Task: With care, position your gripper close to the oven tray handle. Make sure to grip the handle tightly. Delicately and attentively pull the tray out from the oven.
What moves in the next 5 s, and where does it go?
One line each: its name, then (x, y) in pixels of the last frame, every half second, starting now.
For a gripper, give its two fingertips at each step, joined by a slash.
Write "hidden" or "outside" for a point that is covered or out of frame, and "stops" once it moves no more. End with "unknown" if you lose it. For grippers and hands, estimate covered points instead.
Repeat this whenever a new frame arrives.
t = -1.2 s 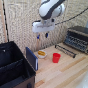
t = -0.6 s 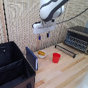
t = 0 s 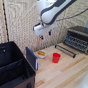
gripper: (50, 35)/(43, 38) (52, 34)/(46, 38) (59, 32)/(53, 37) (65, 31)/(59, 36) (67, 33)/(62, 38) (69, 35)/(65, 40) (71, 36)/(67, 41) (74, 36)/(70, 42) (77, 37)/(73, 42) (79, 39)/(75, 44) (80, 39)/(77, 43)

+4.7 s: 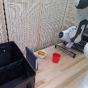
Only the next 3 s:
dark metal oven tray: (80, 42) (80, 42) (80, 42) (80, 41) (78, 42) (76, 42) (76, 43)
gripper: (80, 39)/(76, 44) (79, 39)/(78, 42) (79, 40)/(78, 41) (78, 40)/(78, 40) (75, 41)/(75, 42) (71, 42)/(71, 43) (71, 42)/(70, 43)

